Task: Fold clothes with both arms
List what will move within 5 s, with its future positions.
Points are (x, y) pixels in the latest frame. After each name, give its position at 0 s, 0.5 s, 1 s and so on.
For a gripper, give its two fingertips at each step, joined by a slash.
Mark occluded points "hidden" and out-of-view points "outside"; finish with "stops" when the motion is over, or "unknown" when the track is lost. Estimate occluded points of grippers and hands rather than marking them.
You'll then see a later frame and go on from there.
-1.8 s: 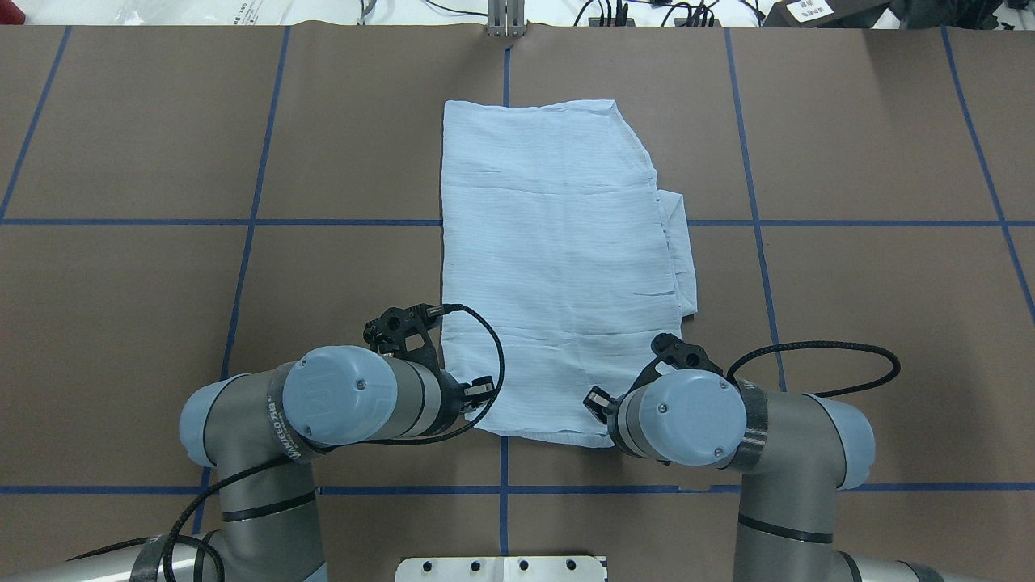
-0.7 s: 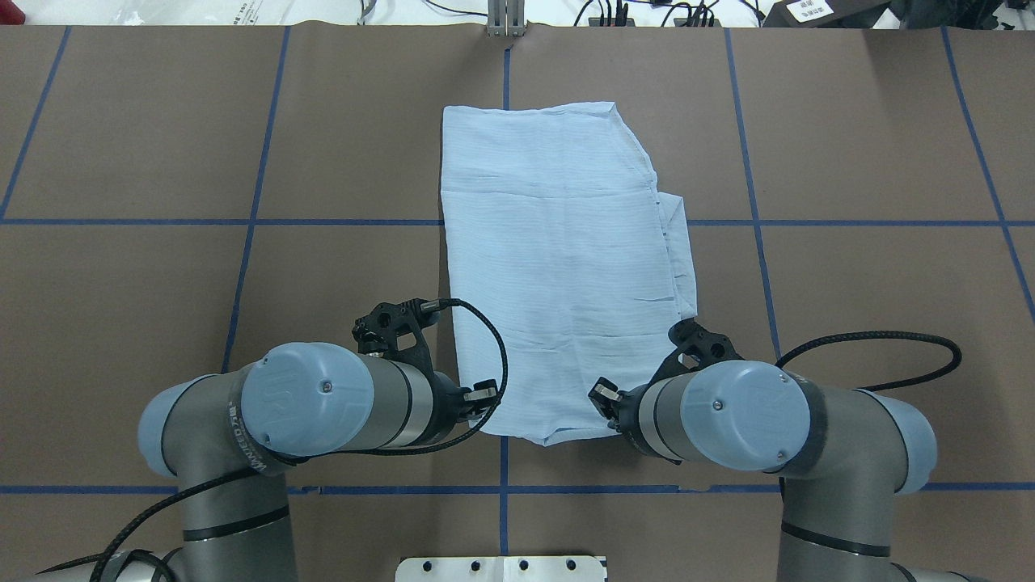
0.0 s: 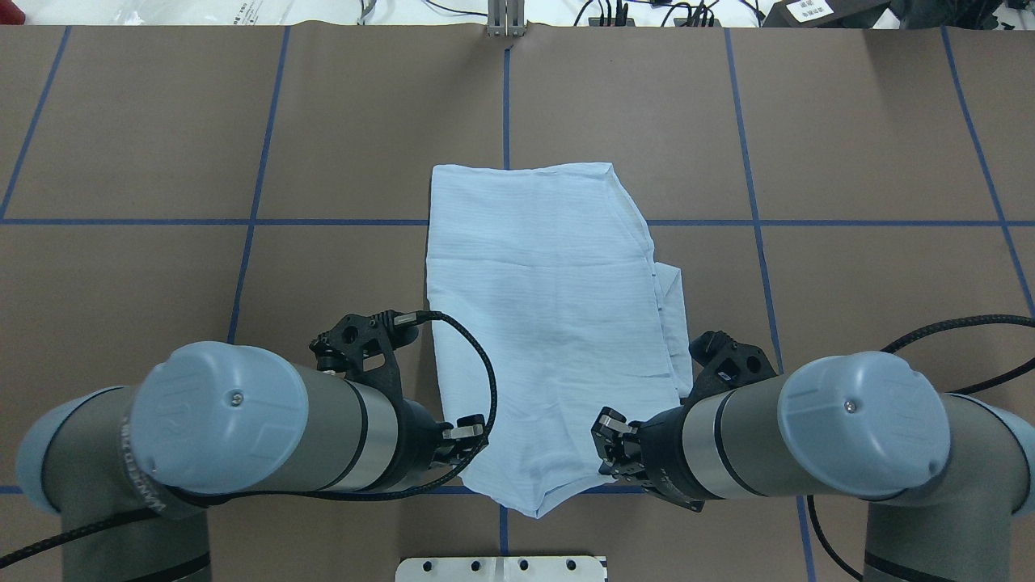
light blue shirt: (550, 335) (543, 358) (539, 337) (540, 324) (540, 313) (539, 304) (539, 299) stops
robot's left gripper: (464, 449)/(465, 449) (440, 477)/(440, 477) (431, 418)/(432, 418) (434, 336)/(435, 336) (439, 292)/(439, 292) (450, 248)/(451, 248) (446, 219)/(447, 219) (451, 209)/(452, 209) (450, 207)/(451, 206) (448, 207)/(449, 207) (435, 197)/(458, 186)
robot's right gripper: (606, 463)/(607, 464) (602, 477)/(603, 477) (601, 407)/(601, 408) (595, 335)/(595, 336) (601, 274)/(601, 274) (586, 231)/(587, 231) (585, 205)/(586, 205) (580, 197)/(580, 198) (583, 198)/(583, 198) (587, 199)/(589, 199) (584, 185)/(601, 197)

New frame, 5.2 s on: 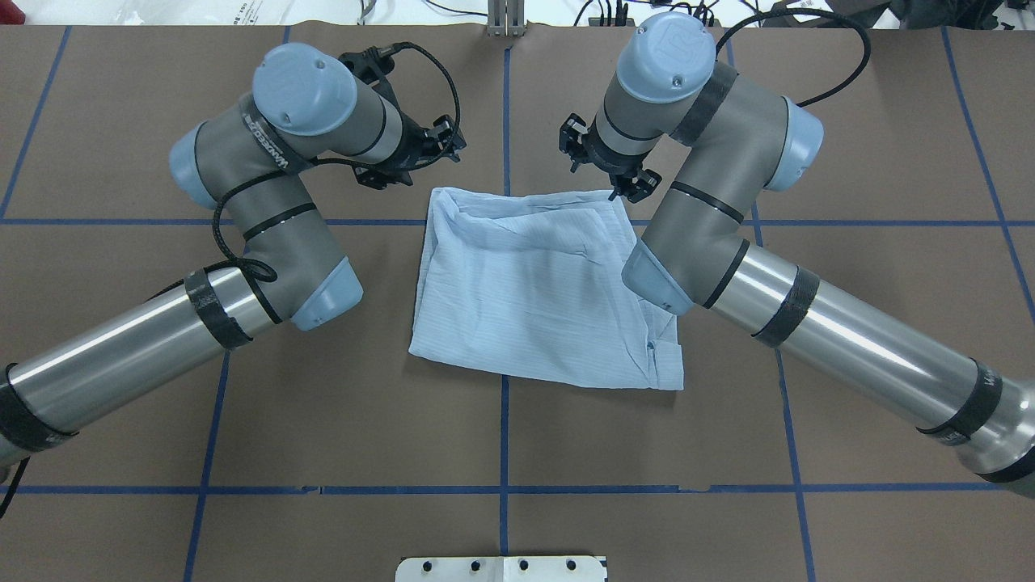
robot's left gripper: (413, 178)/(453, 158) (347, 138)/(402, 114) (254, 113)/(313, 99) (234, 109)/(293, 96) (230, 111)/(289, 97) (228, 115)/(287, 101) (213, 105)/(274, 95) (94, 73)/(158, 79) outside outside outside
robot's right gripper: (578, 172)/(610, 194) (539, 192)/(590, 223) (498, 243)/(555, 257) (477, 244)/(534, 248) (477, 220)/(532, 220) (485, 185)/(540, 183) (509, 126)/(567, 124) (676, 87)/(741, 76) (913, 105)/(975, 86) outside outside

